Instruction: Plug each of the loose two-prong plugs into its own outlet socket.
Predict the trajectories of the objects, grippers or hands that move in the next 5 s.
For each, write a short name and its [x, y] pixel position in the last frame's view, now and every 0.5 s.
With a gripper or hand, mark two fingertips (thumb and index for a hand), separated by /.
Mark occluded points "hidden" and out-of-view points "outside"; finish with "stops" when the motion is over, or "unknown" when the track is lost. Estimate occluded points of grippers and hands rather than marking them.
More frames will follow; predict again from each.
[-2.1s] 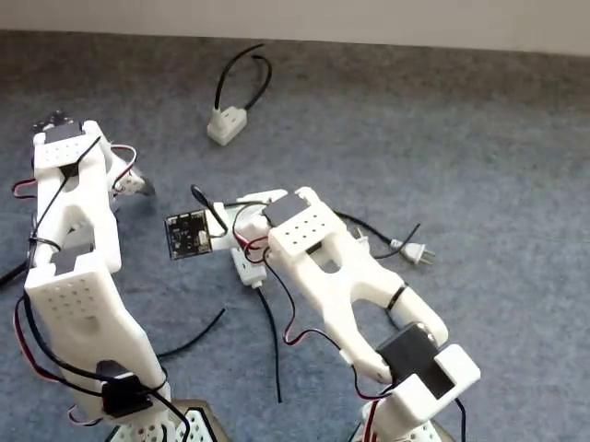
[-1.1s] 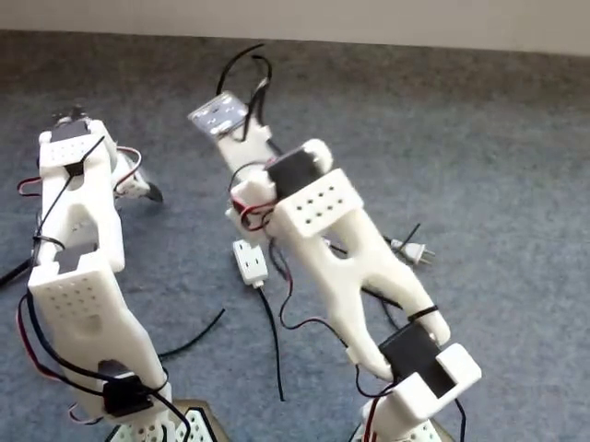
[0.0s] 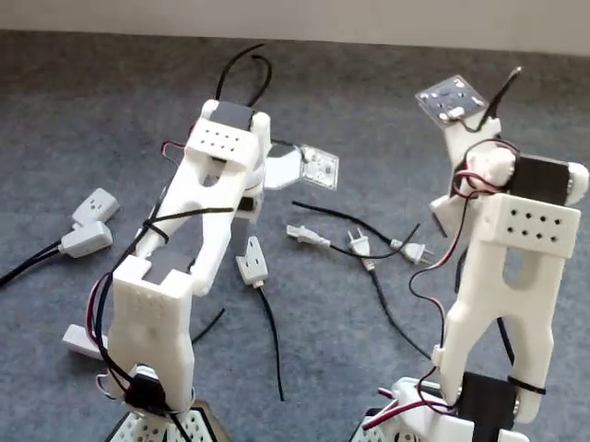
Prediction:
white outlet socket with black cord: [251, 262] [251, 261] [253, 264] [251, 269] [284, 274] [304, 269] [307, 268] stops
left gripper: [242, 255]/[230, 234] [279, 246]/[227, 241] [272, 253]/[232, 258] [266, 262]/[236, 261] [297, 285]/[274, 263] [313, 281]/[295, 257] [301, 223]/[259, 209] [276, 189]/[216, 185] [195, 253]/[141, 259] [167, 286]/[115, 294] [170, 292]/[118, 298]
right gripper: [459, 291]/[479, 289] [466, 295]/[487, 294] [464, 296]/[484, 296] [468, 296]/[489, 296] [476, 297]/[496, 297] [485, 300]/[504, 301] [470, 296]/[489, 294] [442, 290]/[462, 286] [366, 278]/[383, 269] [327, 273]/[342, 262] [329, 270]/[344, 260]

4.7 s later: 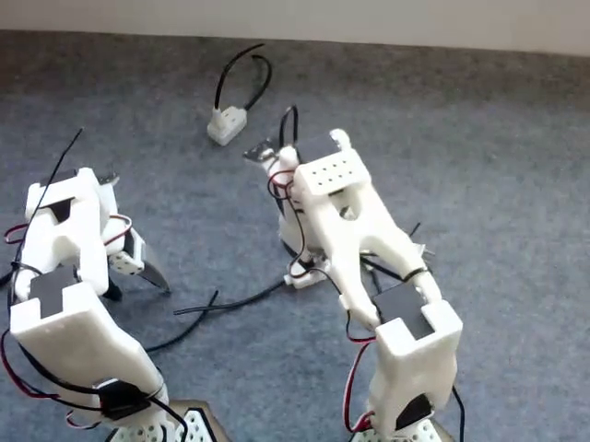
white two-prong plug with black cord: [330, 267] [341, 264] [343, 263] [341, 263] [340, 262] [341, 259] stops
right gripper: [322, 273]/[336, 262] [334, 269]/[348, 259] [336, 268]/[350, 258] [333, 268]/[348, 258] [332, 267]/[347, 257] [333, 263]/[349, 254] [334, 263]/[349, 253] [335, 266]/[349, 256] [334, 265]/[349, 255] [332, 262]/[348, 252] [331, 260]/[347, 250]

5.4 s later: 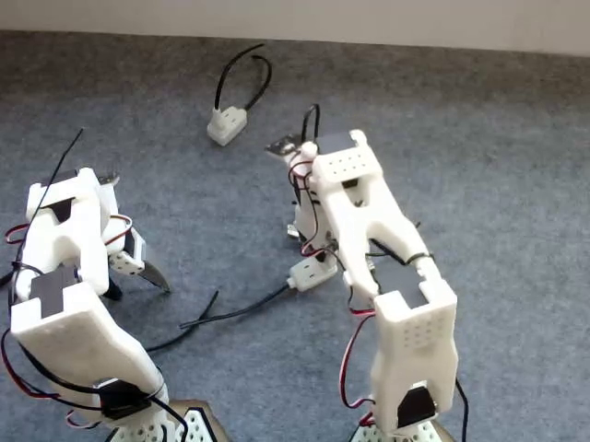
white outlet socket with black cord: [313, 271] [313, 271] [314, 267] [317, 274] [320, 282] [319, 270] [316, 247] [372, 178] [433, 117] [420, 109] [398, 99]
white two-prong plug with black cord: [343, 263] [343, 263] hidden hidden hidden hidden [337, 296] [363, 221] [399, 131] [393, 103] [375, 94]
right gripper: [332, 266]/[348, 256] [331, 266]/[348, 256] [338, 224]/[355, 215] [332, 256]/[348, 247] [325, 287]/[342, 278] [326, 296]/[343, 293] [332, 289]/[349, 296] [373, 222]/[382, 217] [413, 146]/[420, 128] [397, 119]/[409, 105] [386, 109]/[401, 93]
human hand: outside outside outside outside outside outside outside outside [435, 439]/[450, 427] [365, 433]/[377, 415] [391, 428]/[399, 387]

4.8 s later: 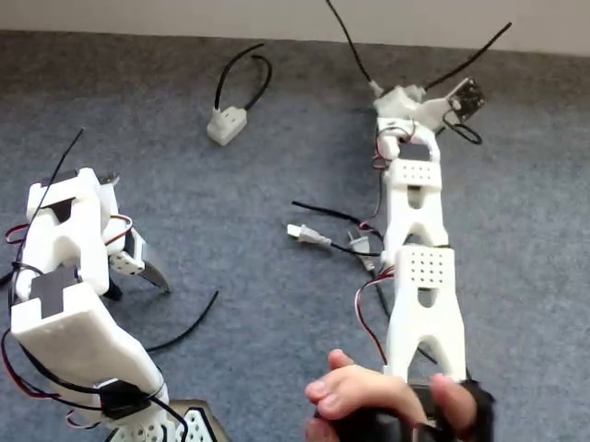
white outlet socket with black cord: [404, 104] [393, 95] stops
white outlet socket with black cord: hidden hidden hidden [89, 345] [89, 345] [89, 345] [88, 339] [86, 320] [83, 307] [83, 315] [83, 323]
left gripper: [170, 292]/[118, 298] [170, 292]/[118, 298] [171, 292]/[120, 298] [165, 240]/[96, 260] [85, 348]/[48, 318] [90, 365]/[72, 324] [89, 355]/[79, 324] [89, 336]/[78, 306] [90, 318]/[72, 295] [100, 314]/[67, 309] [109, 310]/[63, 324]
right gripper: [382, 109]/[395, 98] [407, 105]/[425, 84] [489, 85]/[513, 64] [430, 115]/[463, 103] [398, 188]/[438, 177] [395, 227]/[430, 219] [401, 227]/[435, 220] [408, 227]/[441, 221] [407, 227]/[439, 222] [403, 229]/[436, 223] [399, 230]/[433, 225]
human hand: [312, 429]/[322, 406] [470, 427]/[476, 368] outside outside outside outside outside outside outside outside outside

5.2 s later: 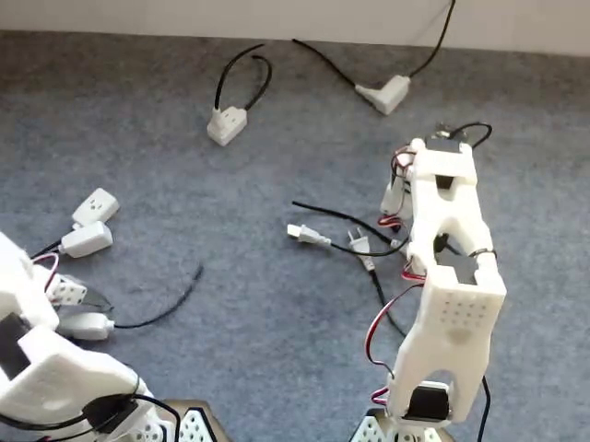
white outlet socket with black cord: [83, 326] [85, 295] hidden [201, 243] [237, 262] [253, 268] stops
left gripper: [112, 308]/[61, 330] [102, 292]/[70, 300] [159, 230]/[129, 230] [216, 252]/[187, 237] [249, 280]/[221, 252] [239, 238]/[197, 217] [199, 233]/[151, 222] [158, 282]/[116, 278] [124, 322]/[88, 322] stops
right gripper: [397, 231]/[431, 226] [397, 231]/[431, 226] [397, 231]/[431, 226] [399, 231]/[433, 226] [399, 231]/[433, 226] [402, 225]/[437, 220] [379, 226]/[411, 216] [339, 235]/[364, 217] [306, 244]/[326, 220] [307, 250]/[322, 228] [307, 242]/[315, 228]

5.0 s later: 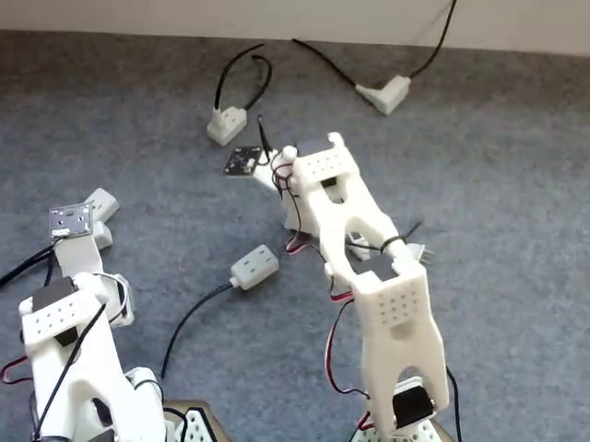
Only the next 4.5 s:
white two-prong plug with black cord: hidden hidden [293, 135] [304, 169] hidden hidden hidden [333, 255] [339, 261] [308, 251]
left gripper: [124, 322]/[88, 322] [135, 320]/[96, 320] [148, 264]/[105, 264] [161, 150]/[118, 157] [204, 124]/[162, 129] [293, 194]/[259, 168] [299, 194]/[260, 173] [306, 194]/[261, 177] [295, 185]/[251, 174] [286, 174]/[242, 164]
right gripper: [307, 242]/[315, 228] [289, 180]/[299, 164] [282, 147]/[297, 134] [290, 168]/[307, 156] [301, 181]/[319, 172] [305, 213]/[322, 201] [310, 232]/[327, 218] [315, 251]/[333, 235] [322, 261]/[341, 244] [292, 250]/[310, 233]

